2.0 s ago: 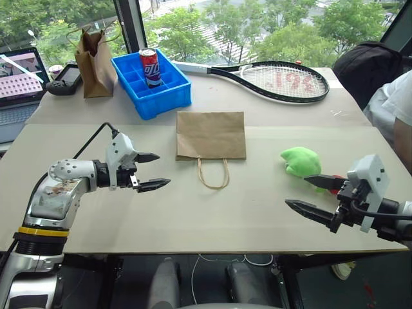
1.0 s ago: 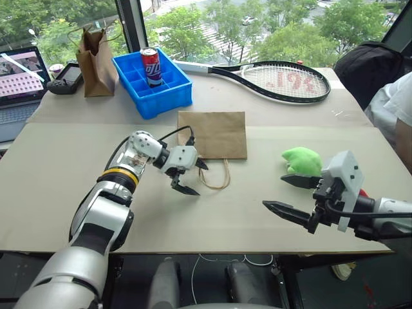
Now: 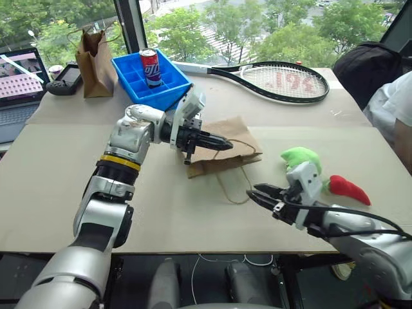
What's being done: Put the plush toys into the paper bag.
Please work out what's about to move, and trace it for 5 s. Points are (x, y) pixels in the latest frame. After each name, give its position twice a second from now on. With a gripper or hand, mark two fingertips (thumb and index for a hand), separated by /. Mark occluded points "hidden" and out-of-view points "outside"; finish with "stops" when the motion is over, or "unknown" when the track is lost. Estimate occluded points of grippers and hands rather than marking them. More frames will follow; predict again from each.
brown paper bag: (221, 147) (224, 153) (224, 157) (220, 138) (217, 140) (215, 142) (217, 142) (210, 138) (205, 144) (200, 150) (207, 159)
green plush toy: (302, 162) (302, 162) (302, 162) (302, 162) (303, 162) (304, 162) (301, 161) (326, 134) (292, 143) (259, 152) (248, 149)
red chili plush toy: (344, 188) (344, 188) (344, 188) (344, 188) (344, 188) (344, 188) (347, 187) (352, 185) (353, 187) stops
left gripper: (233, 147)/(231, 144) (248, 142)/(247, 139) (250, 116)/(248, 113) (248, 50)/(246, 47) (244, 68)/(241, 65) (240, 86)/(237, 84) (244, 86)/(242, 83) (242, 97)/(239, 94) (247, 83)/(244, 81) (252, 69)/(249, 67) (257, 80)/(255, 78)
right gripper: (246, 192)/(254, 186) (231, 168)/(234, 165) (227, 169)/(231, 166) (232, 165)/(236, 162) (264, 149)/(269, 146) (297, 133)/(302, 131) (289, 166)/(305, 153) (319, 141)/(331, 134) (283, 149)/(297, 141) (248, 157)/(263, 148) (243, 156)/(252, 147)

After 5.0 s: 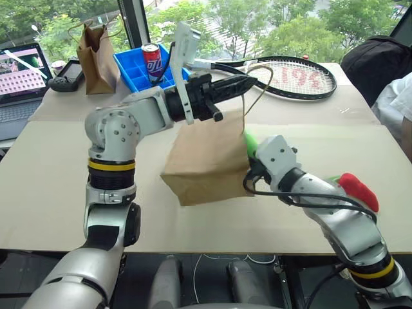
brown paper bag: (207, 159) (218, 149) (239, 138) (257, 142) (255, 144) (253, 145) (255, 146) (255, 144) stops
green plush toy: (248, 149) hidden (256, 154) (258, 155) (257, 155) (256, 153) (256, 148) (258, 146) (259, 144) stops
red chili plush toy: (354, 189) (355, 191) (355, 191) (355, 191) (355, 191) (355, 191) (355, 191) (341, 184) (279, 157) (253, 152) (254, 154)
left gripper: (257, 80)/(255, 78) (281, 73)/(278, 71) (316, 73)/(313, 71) (314, 80)/(310, 77) (296, 93)/(293, 91) (282, 104)/(279, 101) (284, 107)/(281, 105) (284, 105)/(281, 103) (290, 99)/(288, 97) (291, 97)/(288, 95) (279, 95)/(277, 93)
right gripper: (243, 156)/(252, 147) (248, 154)/(257, 148) (251, 159)/(259, 154) (250, 159)/(263, 151) (247, 161)/(266, 150) (253, 165)/(278, 153) (346, 176)/(366, 170) (343, 188)/(352, 183) (283, 161)/(289, 157) (250, 157)/(258, 148) (263, 170)/(282, 150)

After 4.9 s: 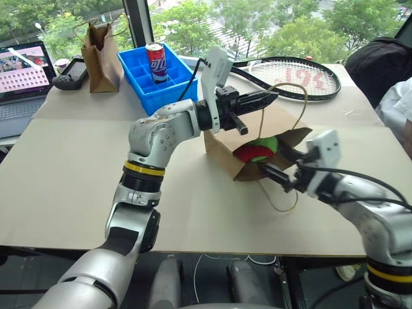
brown paper bag: (255, 142) (254, 143) (245, 138) (234, 140) (237, 149) stops
left gripper: (279, 95)/(276, 93) (281, 95)/(278, 93) (243, 70)/(241, 68) (221, 56)/(218, 54) (218, 80)/(213, 77) (199, 76)/(184, 65) (187, 133)/(178, 113) (191, 143)/(182, 121) (199, 142)/(192, 125) (207, 141)/(202, 132) (215, 140)/(212, 138)
right gripper: (259, 165)/(277, 141) (278, 189)/(299, 185) (276, 133)/(286, 129) (273, 101)/(277, 99) (274, 118)/(279, 116) (312, 97)/(320, 95) (285, 156)/(298, 149) (242, 169)/(248, 166) (235, 169)/(238, 167) stops
human hand: outside outside outside (28, 122)/(20, 117) (21, 124)/(15, 117) (5, 121)/(11, 106) (3, 122)/(12, 106) (15, 114)/(9, 106) (20, 115)/(10, 107) (22, 118)/(13, 109) (24, 122)/(16, 111)

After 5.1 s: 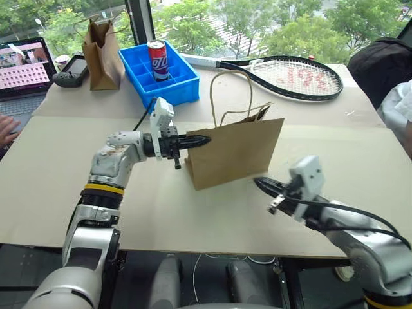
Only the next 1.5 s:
brown paper bag: (234, 150) (230, 173) (225, 186) (223, 185)
left gripper: (211, 140)/(209, 138) (202, 160)/(199, 157) (181, 164)/(177, 157) (156, 147)/(151, 133)
right gripper: (254, 180)/(257, 178) (293, 182)/(296, 180) (298, 178)/(302, 176) (306, 180)/(310, 178)

